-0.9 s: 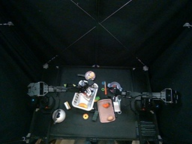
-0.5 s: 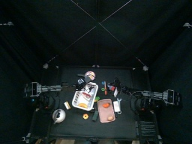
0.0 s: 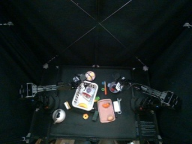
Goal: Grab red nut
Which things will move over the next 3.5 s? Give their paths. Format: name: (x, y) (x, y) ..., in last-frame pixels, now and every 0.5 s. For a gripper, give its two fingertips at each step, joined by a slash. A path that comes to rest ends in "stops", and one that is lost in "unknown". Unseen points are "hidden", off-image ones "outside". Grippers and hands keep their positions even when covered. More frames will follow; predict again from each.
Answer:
left gripper: (83, 91)/(86, 86) (82, 92)/(86, 87) (81, 93)/(85, 87) (81, 93)/(85, 87) (81, 93)/(84, 87) (81, 92)/(84, 87) (80, 92)/(84, 87) (79, 92)/(82, 87)

